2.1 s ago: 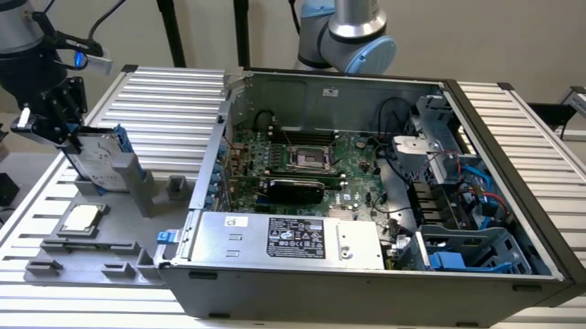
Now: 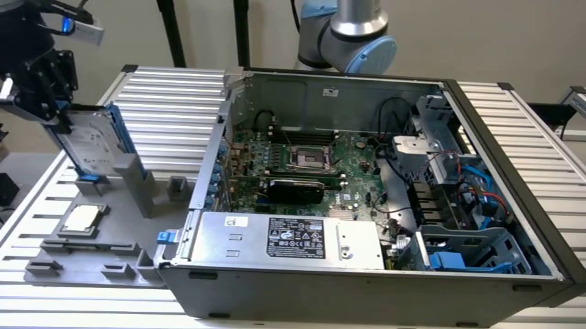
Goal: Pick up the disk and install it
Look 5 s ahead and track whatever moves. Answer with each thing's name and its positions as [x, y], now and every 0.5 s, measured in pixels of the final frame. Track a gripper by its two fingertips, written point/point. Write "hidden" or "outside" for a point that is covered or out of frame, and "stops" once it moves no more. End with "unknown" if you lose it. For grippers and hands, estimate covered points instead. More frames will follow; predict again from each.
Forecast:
hard disk in blue caddy: [97, 143] [94, 131] [90, 120] [95, 108] [104, 96] [114, 84] [126, 75] [139, 70] [154, 68] [169, 68] [185, 69]
gripper: [76, 124]/[69, 134] [72, 113]/[64, 122] [68, 101]/[60, 110] [72, 88]/[63, 97] [81, 75]/[73, 84] [92, 62]/[84, 71] [103, 48]/[95, 57] [116, 43]/[109, 52] [130, 39]/[123, 48] [145, 36]/[139, 45] [162, 35]/[156, 44]

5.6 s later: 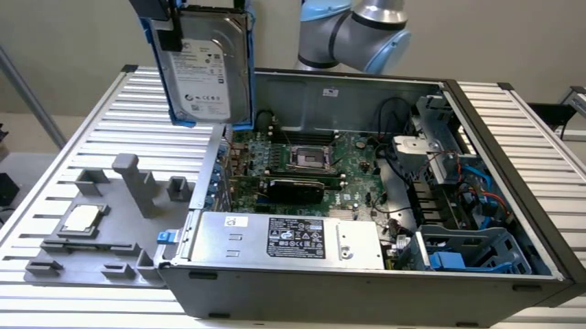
hard disk in blue caddy: [203, 69] [211, 76] [219, 83] [231, 90] [246, 96] [267, 101] [289, 104] [313, 108] [337, 111] [362, 114] [385, 118]
gripper: [180, 38]/[175, 48] [189, 44]/[184, 54] [195, 52]/[190, 62] [201, 60]/[196, 71] [217, 65]/[213, 77] [239, 69]/[236, 81] [261, 72]/[259, 84] [283, 75]/[282, 88] [306, 78]/[306, 91] [329, 81]/[331, 94] [352, 85]/[355, 98]

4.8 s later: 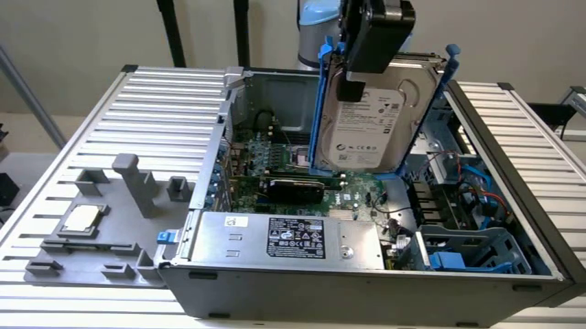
hard disk in blue caddy: [376, 116] [397, 122] [418, 128] [440, 137] [461, 147] [475, 159] [487, 169] [494, 176] [502, 184] [508, 191] [508, 193]
gripper: [343, 83]/[345, 97] [365, 88]/[370, 102] [387, 94]/[392, 109] [407, 102]/[413, 118] [427, 113]/[435, 129] [447, 124]/[456, 142] [468, 133]/[478, 151] [486, 141]/[498, 159] [500, 148]/[512, 167] [496, 155]/[508, 173] [497, 159]/[508, 177]

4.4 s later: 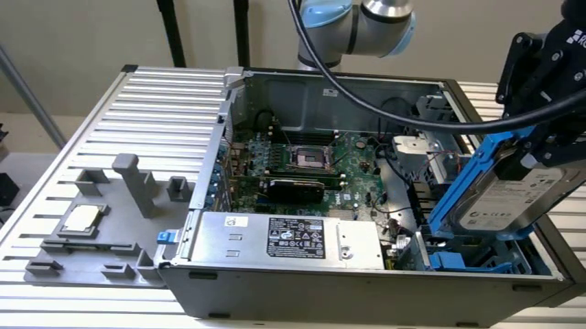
hard disk in blue caddy: [508, 190] [508, 192] [507, 195] [507, 197] [506, 200] [504, 202] [503, 204] [502, 206] [501, 208] stops
gripper: [497, 154]/[508, 172] [497, 158]/[509, 177] [496, 160]/[507, 179] [497, 164]/[509, 182] [497, 165]/[509, 184] [495, 168]/[506, 187] [494, 170]/[505, 189] [493, 172]/[504, 190] [491, 174]/[502, 192] [489, 176]/[500, 194] [487, 177]/[498, 196]

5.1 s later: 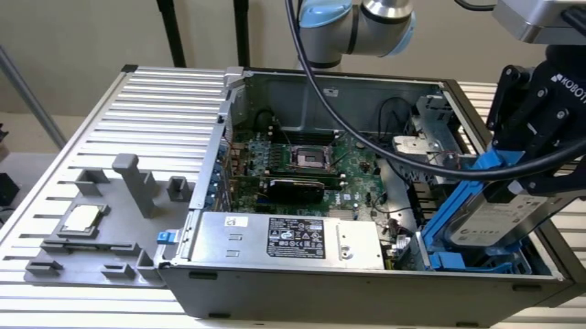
hard disk in blue caddy: [497, 211] [495, 213] [493, 215] [492, 217] [490, 218] [489, 219] [484, 224] [476, 235] [467, 246] [458, 256] [456, 259]
gripper: [487, 178]/[498, 196] [485, 179]/[495, 197] [483, 180]/[492, 199] [481, 182]/[491, 200] [480, 183]/[489, 202] [478, 185]/[488, 203] [477, 185]/[487, 205] [475, 181]/[490, 211] [480, 181]/[496, 211] [487, 181]/[503, 211] [490, 189]/[498, 204]

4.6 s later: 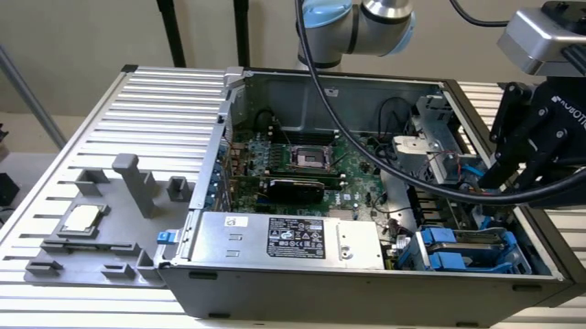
gripper: [487, 182]/[503, 211] [491, 191]/[497, 202] [494, 196]/[494, 196] [494, 196]/[494, 196] [494, 196]/[494, 196] [499, 196]/[499, 197] [516, 198]/[517, 199] [519, 202]/[519, 202] [517, 204]/[518, 204] [511, 205]/[511, 205] [504, 206]/[504, 206]

